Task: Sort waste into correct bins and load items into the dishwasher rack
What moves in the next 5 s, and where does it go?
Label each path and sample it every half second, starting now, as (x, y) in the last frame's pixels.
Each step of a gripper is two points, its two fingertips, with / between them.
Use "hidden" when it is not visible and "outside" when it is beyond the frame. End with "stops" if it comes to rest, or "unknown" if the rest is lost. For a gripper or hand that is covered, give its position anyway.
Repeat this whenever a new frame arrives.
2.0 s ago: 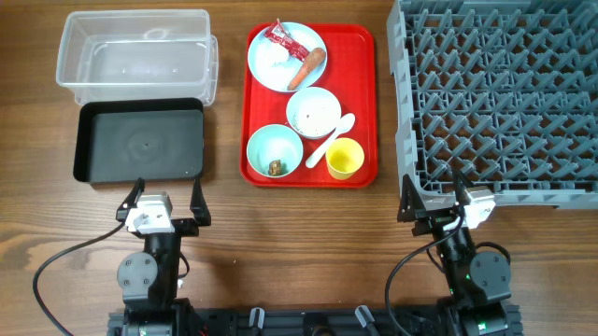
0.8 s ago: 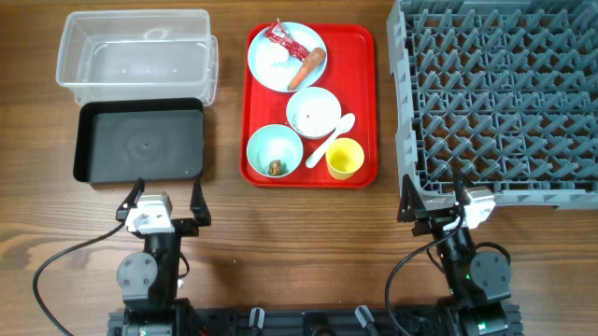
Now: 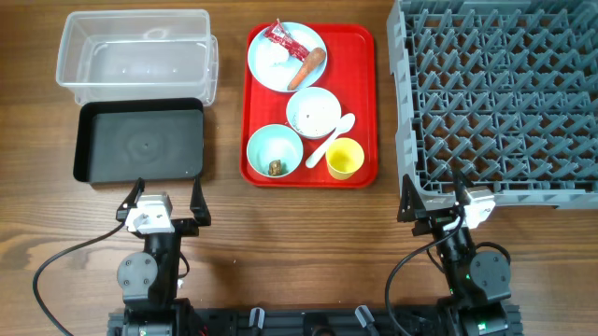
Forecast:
crumpled white tissue: (277, 55) (277, 55) (277, 55) (277, 55) (277, 55) (277, 55) hidden hidden hidden hidden (192, 64)
robot's left gripper: (144, 179)/(195, 177) (142, 179)/(194, 176) (151, 166)/(204, 171) (147, 107)/(200, 111) (197, 8)/(247, 9) (242, 27)/(282, 26) (266, 44)/(304, 45) (275, 56)/(281, 56) (263, 41)/(263, 41) (148, 34)/(158, 30) (133, 47)/(175, 27)
robot's right gripper: (406, 175)/(453, 169) (411, 172)/(453, 167) (406, 172)/(456, 152) (391, 110)/(443, 93) (377, 101)/(426, 87) (376, 106)/(425, 95) (380, 110)/(428, 101) stops

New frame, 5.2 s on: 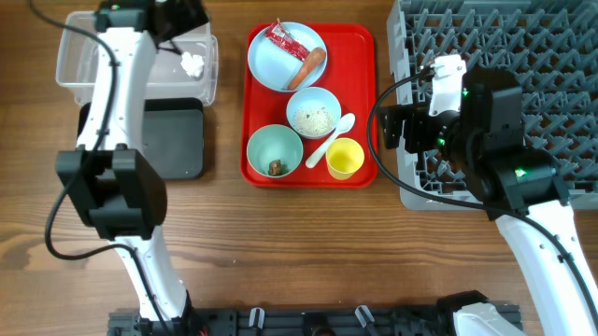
red wrapper: (287, 42) (287, 42) (287, 42) (287, 42) (287, 42) (287, 42) (290, 41) hidden hidden hidden (193, 24)
robot's left gripper: (164, 26)/(206, 9) (256, 19)/(296, 7) (271, 41)/(302, 25) (281, 43)/(294, 36) (284, 42)/(284, 42) (275, 15)/(298, 10) (278, 26)/(308, 25) (283, 30)/(308, 32) (298, 39)/(310, 43) (297, 49)/(297, 49) (233, 9)/(233, 9)

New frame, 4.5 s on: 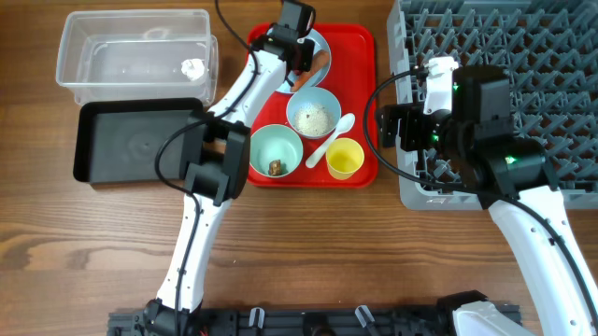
red wrapper: hidden (193, 24) (175, 63) hidden hidden (170, 74) (170, 74) (170, 74) (170, 74) hidden hidden
orange carrot: (311, 70) (311, 70) (311, 70) (311, 70) (311, 70) (311, 70) (310, 70) (302, 67) (295, 64) hidden hidden
robot's left gripper: (295, 50)/(295, 50) (224, 7)/(225, 7) (145, 52)/(166, 41) (158, 37)/(196, 17) (252, 61)/(294, 59) (286, 40)/(326, 47) (284, 60)/(318, 70) (287, 62)/(312, 71) (290, 63)/(302, 68) (291, 62)/(295, 64) (258, 27)/(265, 28)

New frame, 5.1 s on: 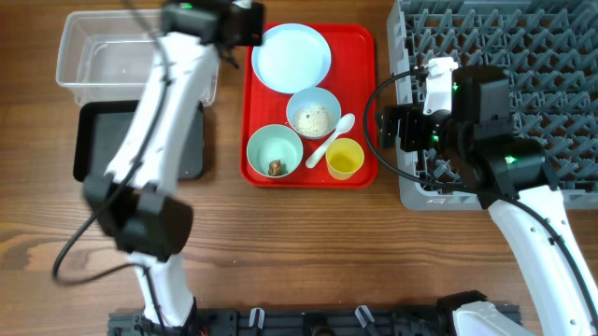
orange carrot: hidden (130, 101) (140, 129) (147, 146) (148, 139) hidden (148, 139) stops
mint green bowl: (275, 150) (275, 150) (275, 150) (275, 150) (275, 150) (275, 150) (275, 150) (275, 150) (272, 150) (270, 149) (248, 133)
brown food scrap: (276, 168) (276, 168) (276, 168) (276, 168) (276, 168) (276, 168) (276, 168) (276, 168) (273, 167) (270, 166) (247, 150)
robot's left gripper: (238, 26)/(245, 26) (126, 105)/(133, 103) (127, 144)/(131, 139) (134, 157)/(148, 141) (115, 120)/(139, 97) (219, 85)/(254, 80) (263, 122)/(295, 122) (283, 143)/(313, 150) (290, 155)/(306, 160) (296, 157)/(296, 157) (282, 132)/(283, 132)

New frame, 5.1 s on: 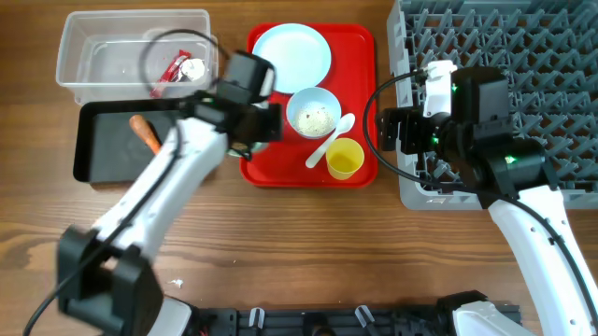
mint green bowl: (243, 129) (149, 130) (120, 128) (132, 121) (172, 111) (212, 100) (263, 128) (276, 147) (281, 150) stops
brown food scrap: (241, 147) (150, 143) hidden hidden hidden hidden (105, 170) stops
robot's left gripper: (270, 124)/(270, 124) (167, 112)/(168, 112) (118, 116)/(117, 116) (86, 119)/(86, 119) (89, 117)/(89, 117) (215, 86)/(215, 86) (291, 129)/(291, 129) (298, 148)/(302, 148) (282, 120)/(312, 125) (287, 73)/(319, 81) (337, 100)/(365, 116)
robot's right gripper: (377, 118)/(424, 112) (377, 117)/(424, 111) (377, 114)/(424, 108) (377, 114)/(424, 108) (377, 113)/(424, 107) (376, 112)/(424, 105) (376, 111)/(424, 105) (377, 112)/(424, 106) (377, 112)/(425, 105) (465, 78)/(518, 97) (492, 96)/(539, 126)

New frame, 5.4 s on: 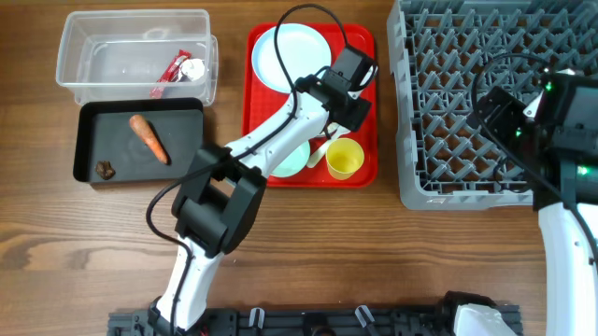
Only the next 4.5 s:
light blue bowl: (318, 111) (320, 105) (322, 99) hidden (228, 105) (180, 113) (130, 123) (123, 133) (111, 126) (113, 122)
white rice: hidden hidden hidden hidden (223, 111) (172, 119) (121, 128) hidden (103, 155) (107, 154)
robot's left gripper: (338, 99)/(360, 113) (343, 109)/(349, 113) (344, 109)/(344, 109) (344, 100)/(344, 100) (271, 94)/(271, 94) (184, 92)/(184, 92) (132, 108)/(132, 108) (119, 116)/(120, 116) (101, 112)/(101, 112) (105, 110)/(105, 110)

